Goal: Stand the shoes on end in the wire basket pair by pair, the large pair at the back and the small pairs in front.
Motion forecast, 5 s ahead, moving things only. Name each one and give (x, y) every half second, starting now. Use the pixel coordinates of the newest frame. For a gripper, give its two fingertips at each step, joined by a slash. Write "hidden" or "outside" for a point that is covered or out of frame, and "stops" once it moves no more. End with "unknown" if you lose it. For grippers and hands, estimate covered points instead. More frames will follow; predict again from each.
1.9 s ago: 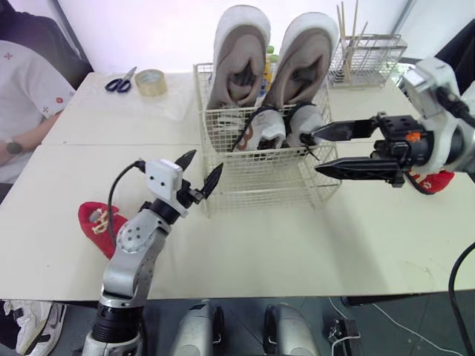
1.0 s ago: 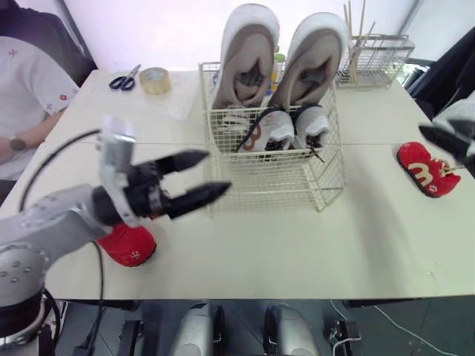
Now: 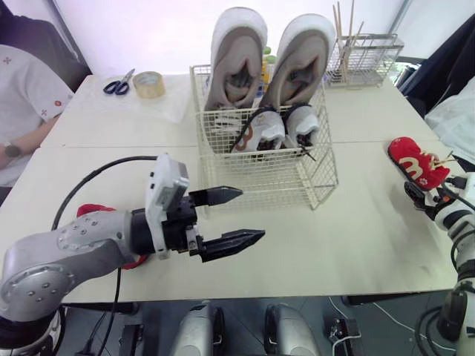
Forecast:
small red shoe: (421, 166) (412, 162) (377, 154) (305, 139) (232, 125) (212, 186) (222, 186) (233, 169) (226, 114) (223, 82) (228, 85)
small red shoe: (114, 235) (109, 238) (106, 240) (106, 240) (106, 240) (106, 240) (106, 240) (106, 240) (108, 238) stops
left gripper: (243, 192)/(266, 233) (232, 196)/(255, 236) (206, 184)/(226, 218) (159, 146)/(171, 169) (111, 108)/(117, 120) (197, 159)/(187, 172) (204, 177)/(204, 196) (209, 169)/(215, 176) (205, 128)/(209, 131) (204, 104)/(208, 105) (209, 107)/(213, 107)
right gripper: (439, 163)/(405, 182) (428, 164)/(407, 176) (403, 146)/(390, 161) (359, 102)/(346, 133) (315, 57)/(303, 105) (263, 111)/(289, 139) (266, 122)/(292, 144) (273, 88)/(298, 124) (268, 78)/(289, 88) (264, 71)/(277, 61) (260, 73)/(263, 58)

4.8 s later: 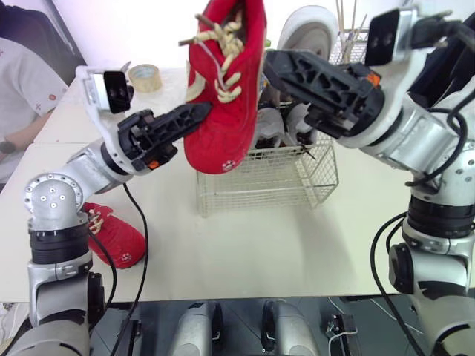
small red shoe: (226, 84) (230, 88) (234, 90) (237, 91) (315, 80) (301, 133) (298, 149) (295, 158) (300, 158) (302, 158) (304, 159)
left gripper: (207, 105)/(212, 106) (211, 109)/(216, 109) (212, 112)/(220, 114) (212, 115)/(222, 119) (174, 124)/(186, 151) (169, 132)/(178, 154) (170, 135)/(179, 153) (168, 145)/(178, 161) (129, 151)/(141, 158) (82, 196)/(92, 196) (77, 234)/(86, 233)
right gripper: (262, 70)/(267, 53) (258, 78)/(257, 66) (256, 83)/(253, 73) (257, 86)/(254, 78) (338, 79)/(339, 70) (318, 119)/(314, 128) (320, 132)/(315, 148) (330, 129)/(325, 151) (351, 64)/(350, 95) (316, 107)/(337, 156) (277, 184)/(312, 242)

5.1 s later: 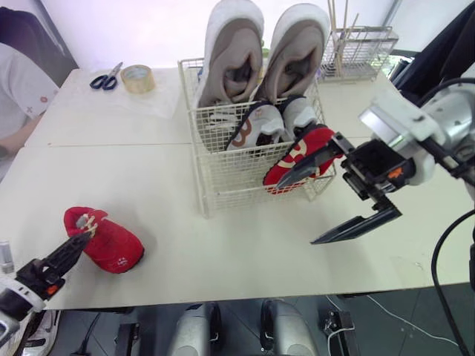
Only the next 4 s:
small red shoe: (105, 240) (102, 234) (52, 70) (171, 99) (237, 117) (246, 134) (240, 154) (238, 168) (235, 169)
left gripper: (85, 233)/(93, 232) (91, 228)/(95, 231) (33, 63)/(36, 68) (152, 86)/(160, 94) (215, 105)/(226, 113) (223, 125)/(232, 137) (221, 144)/(229, 157) (206, 150)/(235, 177) (177, 167)/(209, 185)
right gripper: (276, 187)/(310, 243) (274, 181)/(306, 238) (288, 116)/(298, 169) (304, 109)/(309, 153) (323, 120)/(323, 157) (335, 139)/(333, 172) (335, 145)/(331, 175) (332, 147)/(329, 177) (319, 152)/(319, 180)

